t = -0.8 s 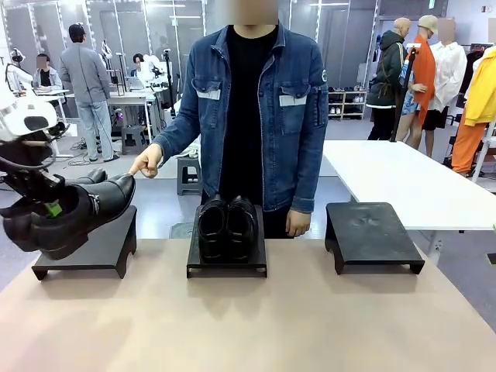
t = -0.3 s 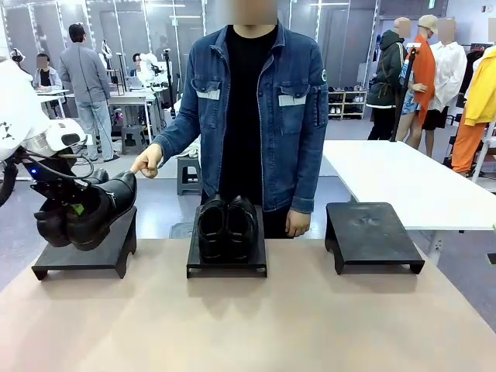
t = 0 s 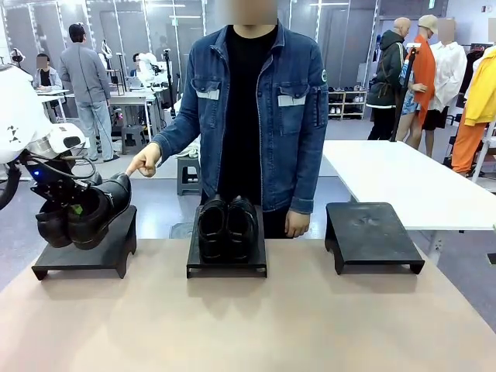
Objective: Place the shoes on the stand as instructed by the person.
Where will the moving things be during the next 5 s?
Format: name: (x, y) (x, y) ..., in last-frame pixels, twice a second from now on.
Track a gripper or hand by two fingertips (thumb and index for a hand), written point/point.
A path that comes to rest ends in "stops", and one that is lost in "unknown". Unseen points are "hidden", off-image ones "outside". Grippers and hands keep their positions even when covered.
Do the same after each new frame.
black leather shoe: (67, 209) (68, 213) (69, 214) (69, 208) (71, 210) (72, 215) (72, 220) (72, 225) stops
black leather shoe: (98, 211) (99, 215) (100, 215) (99, 210) (100, 212) (101, 216) (101, 220) (101, 225) stops
human hand on the left: (139, 170)/(125, 176) (136, 167)/(119, 176) (138, 169)/(123, 178) (139, 170)/(125, 178) (135, 166)/(117, 175) (135, 166)/(116, 175) (136, 167)/(117, 178) (137, 169)/(118, 180) (152, 176)/(141, 182) (175, 195)/(170, 197) (195, 219)/(191, 222)
robot's left gripper: (77, 212)/(75, 212) (78, 216)/(76, 216) (79, 217)/(76, 217) (79, 210)/(76, 210) (83, 214)/(80, 213) (80, 222)/(78, 222) (81, 228)/(79, 228) (92, 224)/(69, 222) (95, 220)/(64, 217) stops

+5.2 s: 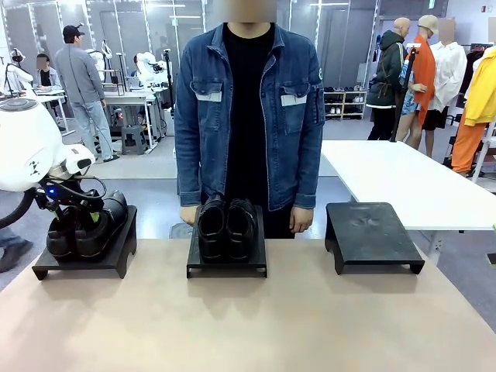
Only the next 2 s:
human hand on the left: (196, 222)/(193, 226) (198, 222)/(195, 227) (196, 222)/(193, 227) (191, 224)/(187, 228) (185, 226)/(180, 230)
human hand on the right: (291, 227)/(295, 232) (292, 226)/(296, 231) (292, 227)/(296, 232) (282, 227)/(285, 232) (271, 228)/(275, 232)
robot's left gripper: (94, 219)/(62, 216) (92, 215)/(59, 212) (38, 190)/outside outside outside

